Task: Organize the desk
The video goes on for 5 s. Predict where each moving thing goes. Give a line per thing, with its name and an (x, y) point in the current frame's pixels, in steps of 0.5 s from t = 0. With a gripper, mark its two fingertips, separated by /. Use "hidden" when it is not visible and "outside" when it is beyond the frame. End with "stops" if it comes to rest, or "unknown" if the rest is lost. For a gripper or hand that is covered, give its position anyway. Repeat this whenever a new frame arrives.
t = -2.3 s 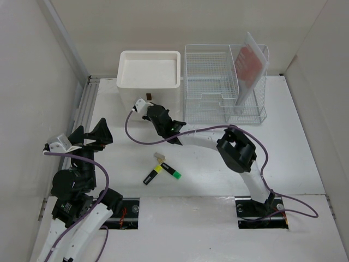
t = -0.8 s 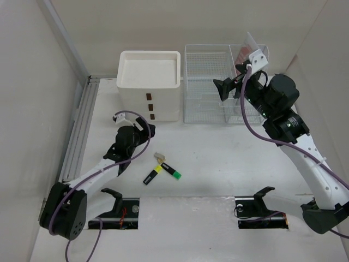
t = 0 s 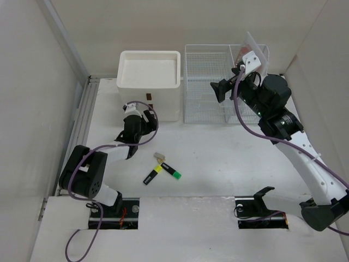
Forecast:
robot's left gripper: (143, 124)/(155, 120) (145, 119)/(155, 116) (145, 119)/(154, 117) (147, 118)/(156, 116) (151, 117)/(153, 116) (152, 118)/(153, 118) (152, 126)/(153, 126) (152, 130)/(153, 130) (149, 137)/(163, 133) (130, 114)/(142, 111) (106, 121)/(129, 121)
robot's right gripper: (211, 81)/(230, 69) (210, 82)/(230, 69) (210, 81)/(229, 69) (210, 81)/(229, 69) (210, 82)/(229, 69) (209, 82)/(229, 70) (209, 82)/(228, 70) (209, 83)/(228, 70) (203, 89)/(219, 74) (189, 136)/(186, 124) (166, 169)/(161, 159)

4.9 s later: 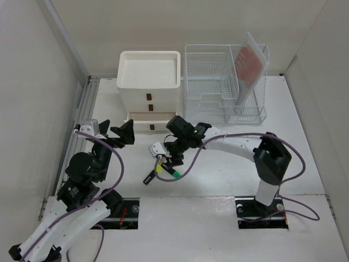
robot's left gripper: (109, 119)/(132, 119) (101, 123)/(123, 123) (99, 123)/(122, 124) stops
robot's right gripper: (167, 168)/(162, 158) (162, 162)/(160, 152) (161, 163)/(160, 154) (160, 163)/(159, 155) (159, 159)/(159, 156) (160, 154)/(159, 151) (161, 143)/(161, 139) (158, 119)/(159, 116) (160, 115)/(161, 111) (162, 116)/(164, 109) (162, 115)/(162, 115)

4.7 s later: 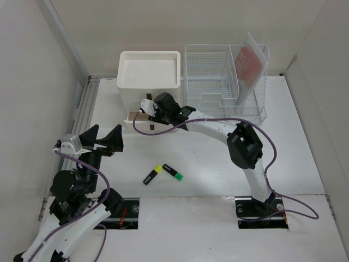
robot's right gripper: (162, 117)/(164, 109) (157, 123)/(157, 123) (158, 135)/(158, 135) (159, 128)/(159, 128) (160, 122)/(160, 122) (157, 116)/(157, 116) (157, 113)/(157, 113) (159, 119)/(159, 119) (154, 136)/(157, 121) (174, 172)/(178, 161) (165, 170)/(172, 160)

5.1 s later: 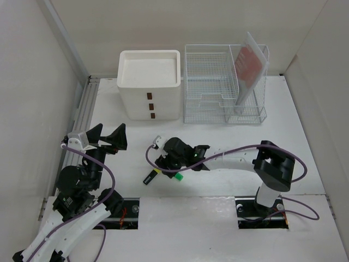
green-capped highlighter: (173, 172) (173, 172) hidden hidden hidden hidden hidden (160, 77) stops
robot's right gripper: (163, 172)/(170, 162) (166, 171)/(171, 164) (166, 171)/(169, 166) (167, 166)/(169, 163) (162, 100)/(166, 95) (159, 66)/(162, 61) (152, 74)/(154, 69) (152, 76)/(156, 68) (153, 84)/(156, 70) (167, 175)/(161, 169) (161, 174)/(156, 168)

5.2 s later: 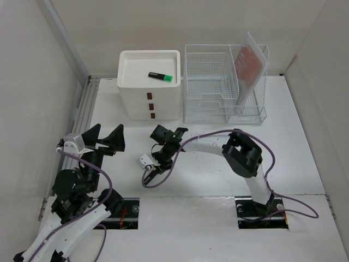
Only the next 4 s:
yellow-capped highlighter: (152, 175) (152, 174) (148, 171) (151, 138) (153, 88) hidden (158, 62) stops
robot's left gripper: (99, 123)/(121, 124) (99, 124)/(121, 124) (98, 124)/(120, 125) (98, 124)/(120, 125) (98, 124)/(120, 125) (98, 124)/(120, 125) (98, 124)/(120, 125) (98, 124)/(120, 125) (111, 121)/(134, 125)
robot's right gripper: (160, 174)/(155, 168) (160, 175)/(155, 168) (156, 171)/(154, 167) (154, 143)/(154, 138) (162, 82)/(165, 77) (162, 75)/(164, 71) (165, 72)/(171, 62) (168, 80)/(179, 64) (197, 119)/(209, 100)

